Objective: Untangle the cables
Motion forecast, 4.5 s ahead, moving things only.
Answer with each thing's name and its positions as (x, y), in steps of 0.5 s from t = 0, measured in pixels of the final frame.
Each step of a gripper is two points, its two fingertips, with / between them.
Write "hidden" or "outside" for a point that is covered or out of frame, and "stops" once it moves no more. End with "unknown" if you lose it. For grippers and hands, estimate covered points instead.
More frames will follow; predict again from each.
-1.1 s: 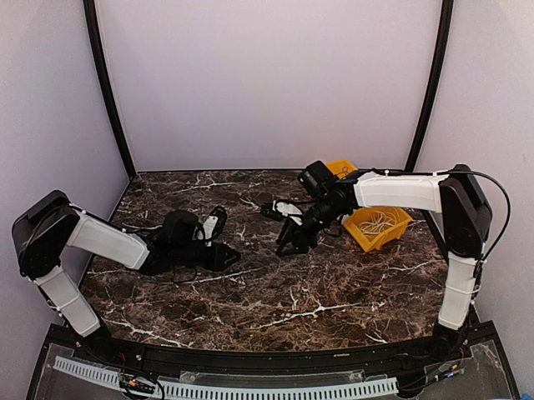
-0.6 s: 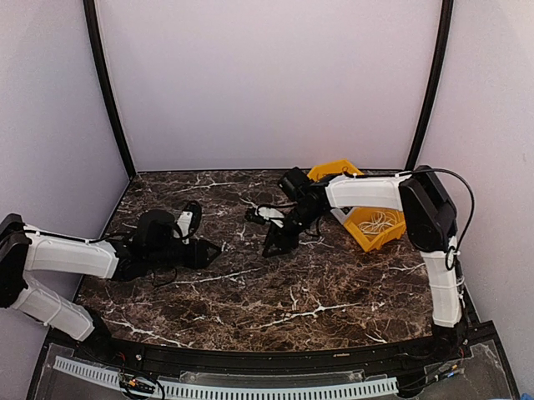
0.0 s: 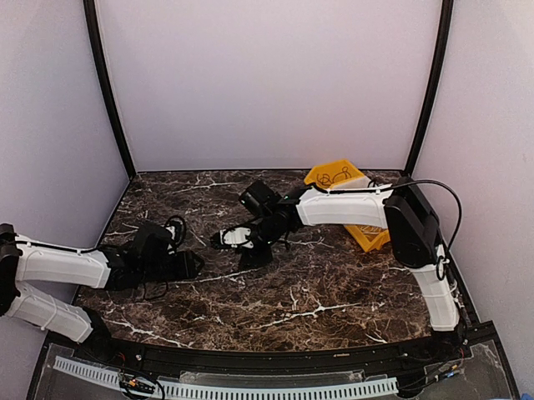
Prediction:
thin black cable: (260, 262) (254, 263) (258, 256) (284, 211) (313, 171) (324, 169) (332, 173) (334, 175) stops
robot's left gripper: (189, 265)/(203, 263) (178, 268)/(192, 263) (176, 267)/(190, 263) (181, 267)/(195, 263) (185, 265)/(199, 261) (186, 264)/(200, 260) (188, 266)/(202, 262) (189, 267)/(203, 263) (189, 266)/(203, 262) (192, 236)/(208, 234)
robot's right gripper: (241, 269)/(238, 253) (234, 269)/(231, 258) (236, 254)/(236, 254) (274, 181)/(274, 180) (316, 144)/(316, 143) (332, 151)/(332, 151) (347, 161)/(347, 160) (342, 169)/(343, 167) (340, 176)/(345, 164) (352, 162)/(362, 146)

